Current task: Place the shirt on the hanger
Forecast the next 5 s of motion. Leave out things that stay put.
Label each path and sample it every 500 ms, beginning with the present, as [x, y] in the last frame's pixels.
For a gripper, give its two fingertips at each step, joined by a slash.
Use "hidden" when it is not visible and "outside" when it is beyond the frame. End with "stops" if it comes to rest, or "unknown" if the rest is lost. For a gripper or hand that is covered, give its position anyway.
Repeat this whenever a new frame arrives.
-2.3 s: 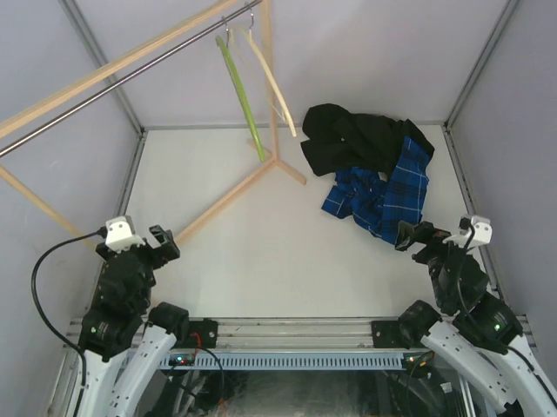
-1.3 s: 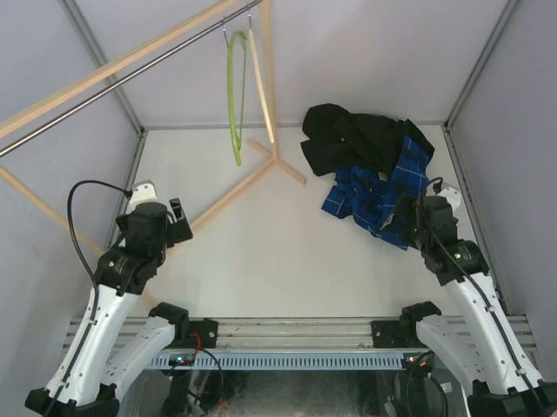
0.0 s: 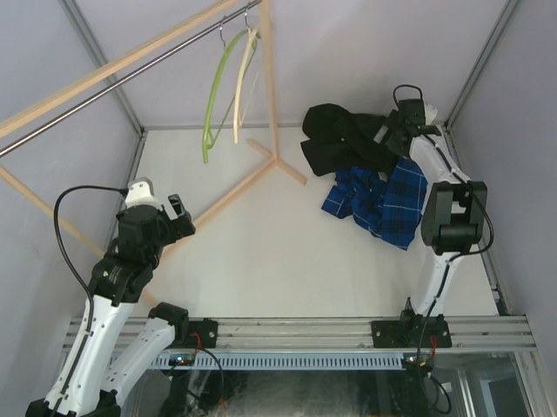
blue plaid shirt: [386, 196] [382, 196] [381, 196] [378, 213] [379, 210] [381, 210] [383, 222] [372, 232] [372, 232] [372, 236] [357, 252]
black shirt: [357, 142] [355, 142] [354, 142] [354, 152] [360, 156] [347, 179] [316, 226] [309, 239] [309, 239] [308, 241] [292, 251]
green hanger: [223, 89] [227, 89] [231, 90] [231, 91] [234, 91] [237, 91] [239, 91] [243, 88] [245, 85] stops
cream hanger: [246, 80] [250, 81] [255, 81] [256, 81] [261, 81] [263, 80] [264, 80] [269, 78] [271, 78] stops
robot's left gripper: [156, 224]/[188, 214] [156, 223]/[189, 213] [157, 223]/[189, 214] [156, 223]/[188, 214] [156, 223]/[188, 214] [155, 223]/[187, 213] [154, 223]/[185, 213] [165, 228]/[195, 217] [178, 232]/[206, 222] [183, 233]/[210, 223] [198, 233]/[220, 225]
robot's right gripper: [383, 143]/[408, 157] [377, 148]/[401, 161] [380, 155]/[390, 160] [394, 164]/[394, 165] [404, 139]/[405, 139] [379, 144]/[380, 143] [334, 192]/[335, 191] [334, 197]/[358, 195] [368, 183]/[395, 194] [363, 196]/[383, 205] [359, 221]/[360, 221]

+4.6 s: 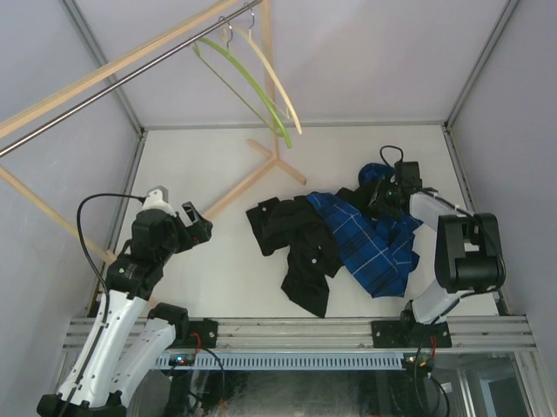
blue plaid shirt: [372, 238] [351, 257] [342, 263] [335, 268] stops
black shirt: [307, 242] [287, 254] [279, 260] [272, 265] stops
wooden clothes rack: [157, 139] [157, 139] [157, 139] [157, 139] [157, 139] [157, 138] [157, 137] [160, 131] [168, 121] [180, 109] [179, 112]
green hanger: [245, 83] [248, 81] [247, 79] [245, 77] [242, 76] [241, 75] [239, 74] [243, 67] [252, 54] [264, 38] [268, 36]
cream hanger: [272, 76] [273, 74] [272, 73] [270, 72] [268, 70] [266, 69] [264, 67] [269, 59] [278, 47] [289, 33] [290, 28]
robot's left gripper: [184, 233]/[210, 224] [204, 234]/[227, 228] [203, 236]/[227, 229] [159, 237]/[184, 223] [87, 259]/[111, 234] [59, 258]/[87, 225] [72, 235]/[91, 215] [75, 222]/[81, 216] [86, 199]/[92, 195] [98, 167]/[103, 165] [100, 173]/[103, 171]
robot's right gripper: [368, 205]/[377, 210] [345, 228]/[346, 228] [322, 237]/[348, 237] [344, 215]/[372, 215] [326, 225]/[352, 219] [318, 233]/[341, 225] [313, 238]/[335, 227] [312, 242]/[333, 229] [318, 244]/[339, 231] [322, 243]/[345, 230] [320, 201]/[344, 195]

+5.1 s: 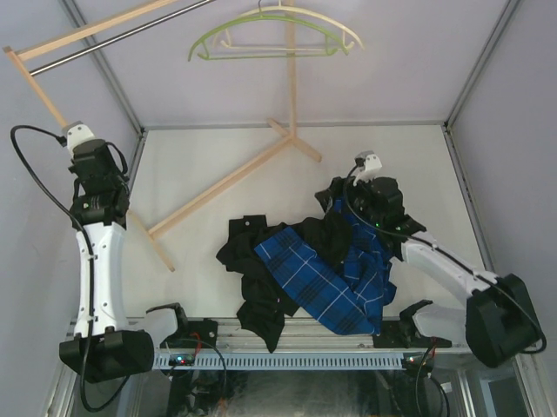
wooden clothes rack: [178, 113] [176, 115] [176, 116] [177, 115] [183, 114] [232, 106] [297, 95] [350, 91] [369, 92] [379, 94] [379, 94]
green hanger: [268, 36] [257, 51] [274, 49] [268, 53] [280, 57] [328, 59] [388, 63] [429, 67] [448, 68] [461, 69] [455, 67]
cream hanger: [290, 28] [283, 41] [293, 39] [294, 43] [303, 45] [354, 51] [419, 61] [467, 70] [480, 72] [489, 73] [489, 72]
robot's left gripper: [100, 176]/[104, 174] [104, 202]/[123, 189] [103, 208]/[124, 193] [102, 208]/[123, 192] [106, 207]/[127, 193] [128, 198]/[154, 184] [176, 143]/[201, 136] [223, 105]/[248, 102] [239, 106]/[264, 105] [232, 113]/[258, 111] [203, 137]/[233, 133]
robot's right gripper: [317, 194]/[341, 188] [291, 133]/[312, 129] [293, 108]/[308, 108] [285, 100]/[294, 100] [296, 105]/[299, 104] [334, 113]/[338, 112] [398, 123]/[401, 123] [437, 129]/[443, 131] [450, 133]/[458, 137] [442, 130]/[469, 142] [434, 151]/[461, 166]

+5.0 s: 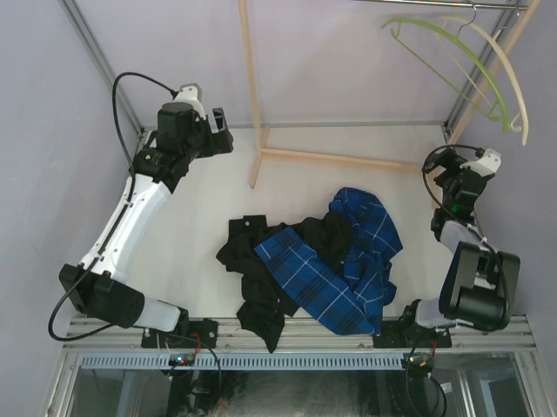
blue plaid shirt: [335, 268] [335, 268] [335, 268] [335, 267] [332, 262] [343, 235] [421, 218] [415, 234] [403, 242] [396, 249] [388, 253]
black shirt: [272, 265] [272, 265] [272, 265] [272, 265] [272, 265] [274, 265] [280, 265] [283, 267] [284, 268] [265, 256] [191, 212]
green hanger: [454, 67] [451, 69] [449, 72] stops
robot's left gripper: [202, 141]/[231, 137] [164, 183]/[194, 172] [178, 208]/[206, 200] [188, 220]/[216, 214] [189, 220]/[217, 213] [186, 213]/[214, 206] [225, 218]/[254, 222] [256, 248]/[284, 257] [267, 266]/[280, 270] [234, 237]/[234, 237] [159, 179]/[159, 179]
robot's right gripper: [435, 154]/[461, 169] [424, 183]/[446, 205] [358, 247]/[386, 258] [350, 289]/[383, 296] [347, 277]/[348, 277] [358, 192]/[359, 192] [479, 144]/[480, 144] [438, 169]/[439, 169] [421, 188]/[422, 188] [413, 200]/[414, 200] [395, 204]/[397, 204]

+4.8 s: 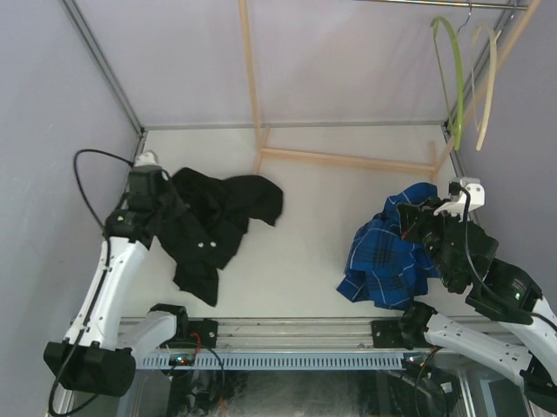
blue plaid shirt: [391, 252] [385, 254] [370, 255] [338, 249] [306, 242] [296, 241] [296, 241] [296, 241] [298, 239] [299, 229] [279, 213]
black shirt: [209, 222] [164, 195] [168, 210] stops
green hanger: [449, 76] [445, 75] [445, 76] [444, 76] [442, 76] [439, 75] [438, 74] [437, 73] [434, 72] stops
cream hanger: [484, 81] [482, 82] [476, 83] [476, 83] [475, 83] [473, 83] stops
robot's left gripper: [182, 202]/[182, 202] [149, 160]/[156, 156] [142, 181]/[170, 167] [185, 191]/[212, 193] [197, 192]/[224, 193] [228, 208]/[252, 210] [274, 232]/[294, 247] [288, 249]/[306, 263] [288, 247]/[291, 250] [276, 190]/[276, 190] [253, 134]/[253, 134]
robot's right gripper: [400, 203]/[402, 203] [389, 207]/[390, 207] [352, 207]/[353, 207] [323, 163]/[324, 163] [339, 219]/[363, 220] [345, 229]/[368, 232] [355, 240]/[377, 246] [358, 245]/[378, 252] [354, 246]/[373, 254] [355, 243]/[374, 250] [353, 241]/[372, 244]

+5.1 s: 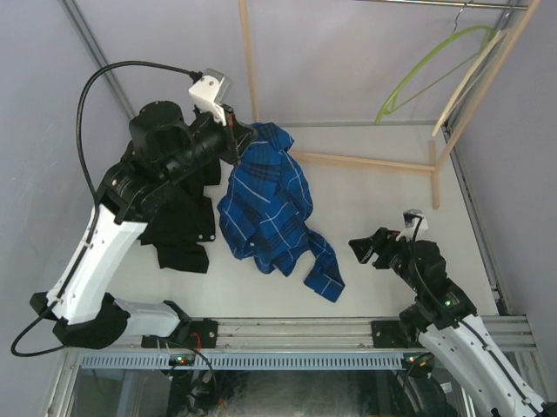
blue plaid shirt: [272, 208] [275, 197] [278, 186] [261, 191] [250, 182] [257, 187] [279, 233] [289, 235] [289, 235] [289, 235] [282, 233]
robot's left gripper: [258, 130]/[258, 130] [261, 116]/[261, 116] [254, 100]/[254, 100] [223, 89]/[223, 89] [223, 87]/[223, 87] [246, 93]/[246, 93] [310, 242]/[314, 245] [284, 226]/[303, 242] [258, 211]/[281, 216] [269, 226]/[282, 228] [246, 233]/[246, 233]
robot's right gripper: [351, 241]/[369, 243] [323, 249]/[340, 239] [307, 235]/[318, 229] [332, 216]/[333, 215] [304, 246]/[320, 233] [317, 216]/[340, 204] [401, 220]/[425, 220] [370, 227]/[398, 226] [341, 233]/[365, 230] [341, 240]/[365, 236] [340, 239]/[364, 235]

